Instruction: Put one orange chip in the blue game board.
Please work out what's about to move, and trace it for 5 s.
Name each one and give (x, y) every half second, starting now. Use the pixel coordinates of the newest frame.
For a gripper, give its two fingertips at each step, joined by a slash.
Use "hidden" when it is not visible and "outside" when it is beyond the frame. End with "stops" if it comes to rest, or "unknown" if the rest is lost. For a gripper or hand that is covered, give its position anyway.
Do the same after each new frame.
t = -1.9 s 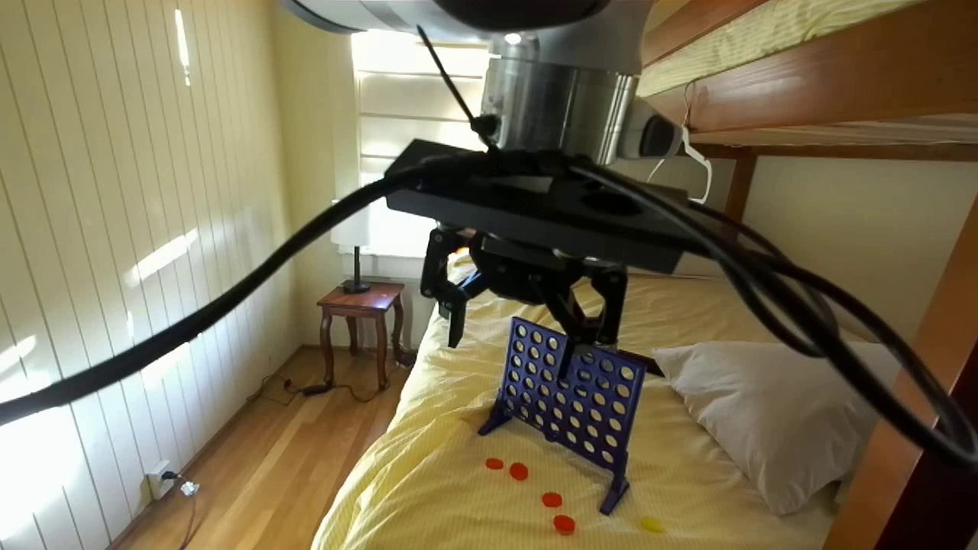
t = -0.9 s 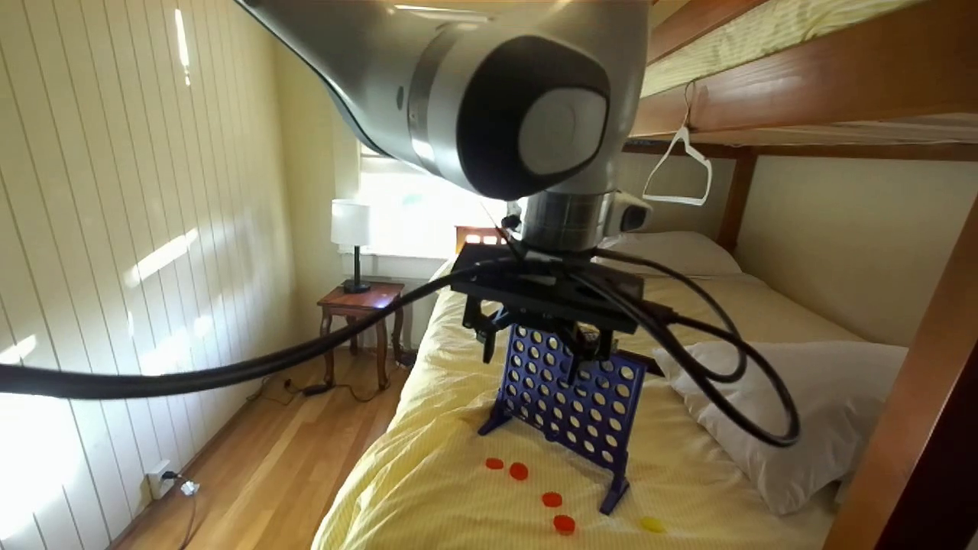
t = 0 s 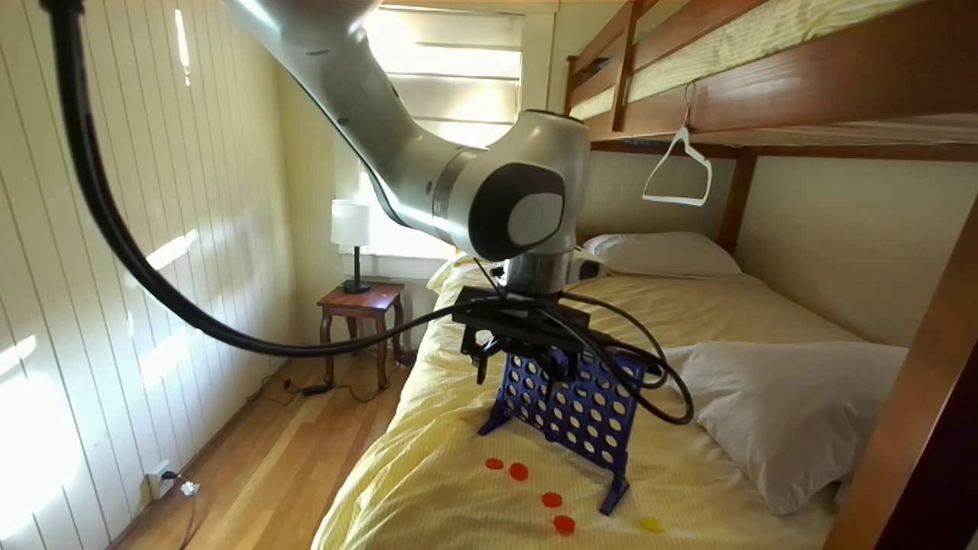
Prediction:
gripper: (547, 398)/(486, 382) (523, 412)/(470, 390) (532, 420)/(485, 398) (539, 438)/(496, 414) (538, 443)/(496, 418) (536, 459)/(498, 431) (538, 472)/(499, 446) (532, 476)/(505, 458) (525, 473)/(515, 467) (525, 475)/(516, 468) (535, 484)/(504, 463)

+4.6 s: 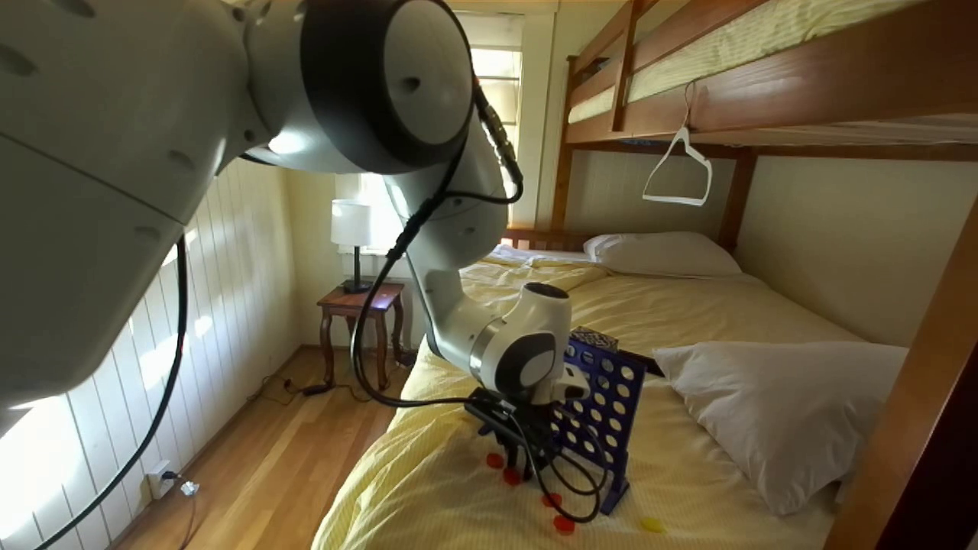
orange chip: (512, 475) (511, 475) (510, 475) (511, 475) (512, 476) (516, 468) (529, 443) (545, 415) (560, 389) (566, 370) (572, 352)
gripper: (527, 476)/(513, 467) (536, 486)/(501, 463) (536, 489)/(497, 464) (526, 485)/(507, 473) (524, 482)/(510, 473) (525, 474)/(512, 464) (536, 458)/(522, 447) (557, 431)/(542, 420) (575, 378)/(560, 368) (594, 335)/(577, 326) (597, 329)/(581, 319)

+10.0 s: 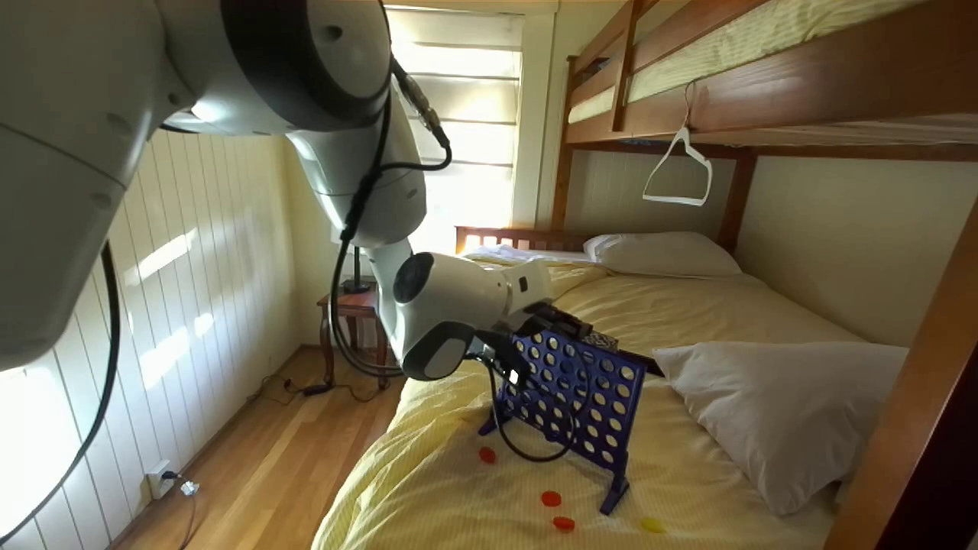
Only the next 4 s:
orange chip: (564, 339) (561, 365) (558, 391) (555, 416) (552, 429) stops
gripper: (586, 328)/(574, 322) (582, 331)/(569, 325) (581, 331)/(569, 325) (585, 335)/(556, 322) (587, 327)/(552, 311) (593, 316)/(557, 296) (601, 333)/(561, 308) (608, 349)/(565, 318) (612, 362)/(564, 331)

